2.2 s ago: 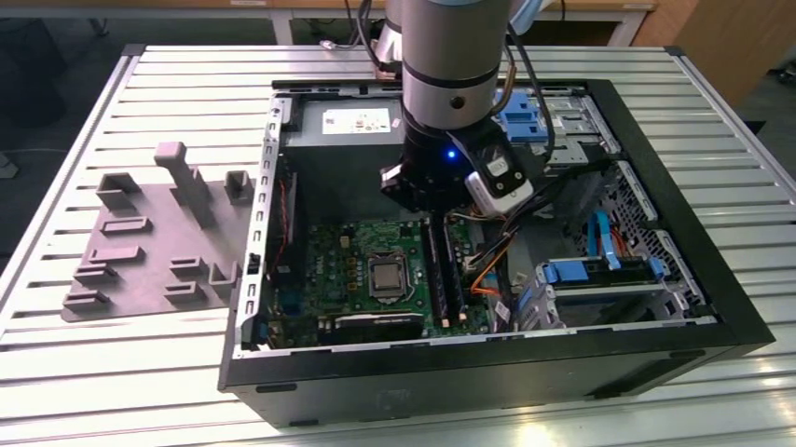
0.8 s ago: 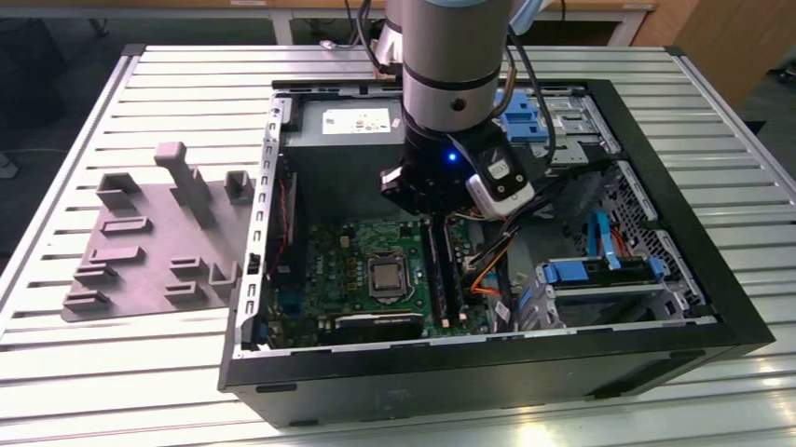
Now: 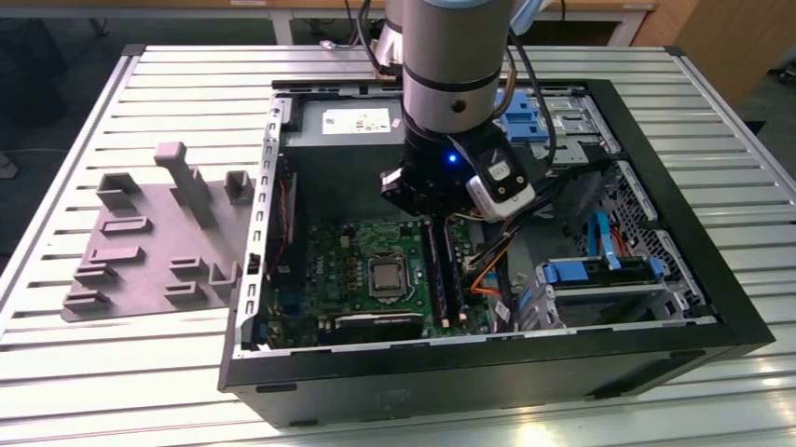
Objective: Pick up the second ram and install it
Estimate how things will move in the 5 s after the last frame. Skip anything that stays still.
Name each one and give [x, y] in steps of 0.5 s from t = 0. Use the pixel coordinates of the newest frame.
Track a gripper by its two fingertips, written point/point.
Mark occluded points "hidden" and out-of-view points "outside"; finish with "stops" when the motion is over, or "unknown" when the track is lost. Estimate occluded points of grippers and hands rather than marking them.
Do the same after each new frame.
gripper: [439, 232]/[439, 232] [439, 233]/[439, 233] [440, 234]/[439, 234] [440, 235]/[439, 235] [440, 236]/[439, 236] [440, 237]/[440, 237] [441, 240]/[440, 240] [441, 243]/[441, 243] [442, 245]/[441, 245] stops

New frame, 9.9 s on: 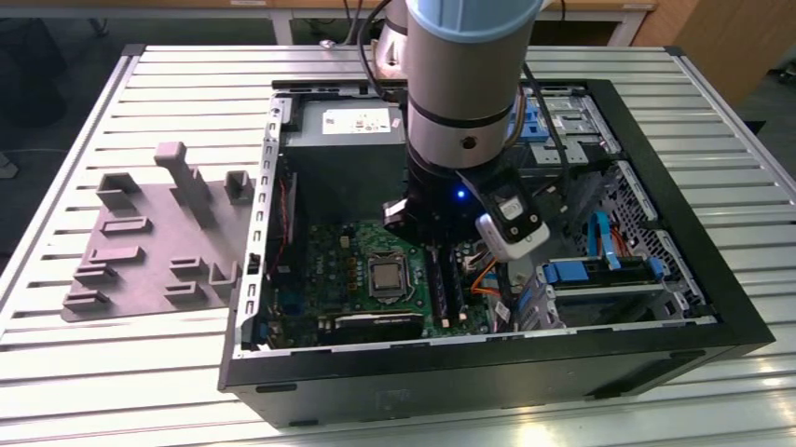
gripper: [445, 262]/[444, 262] [445, 263]/[444, 264] [445, 266]/[445, 266] [446, 270]/[445, 270] [446, 274]/[446, 274] [447, 278]/[446, 278] [447, 281]/[446, 282] [447, 285]/[446, 285] stops

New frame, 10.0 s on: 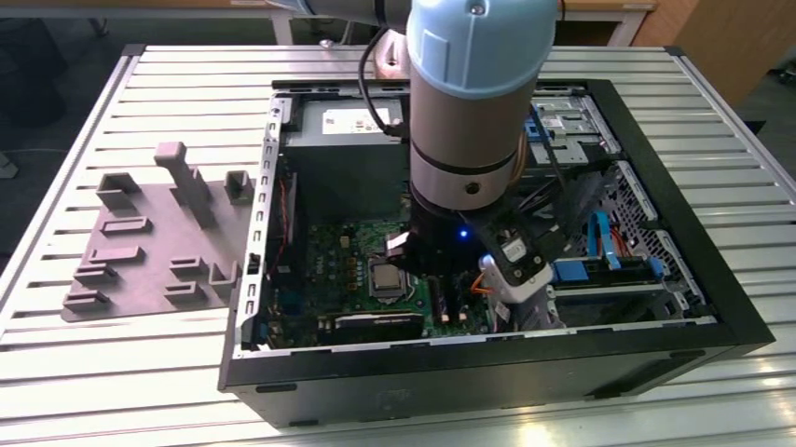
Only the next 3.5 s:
gripper: [447, 288]/[446, 289] [447, 286]/[447, 286] [447, 286]/[447, 286] [447, 282]/[446, 282] [446, 276]/[445, 276] [444, 269]/[444, 269] [443, 263]/[443, 263] [443, 260]/[442, 260]

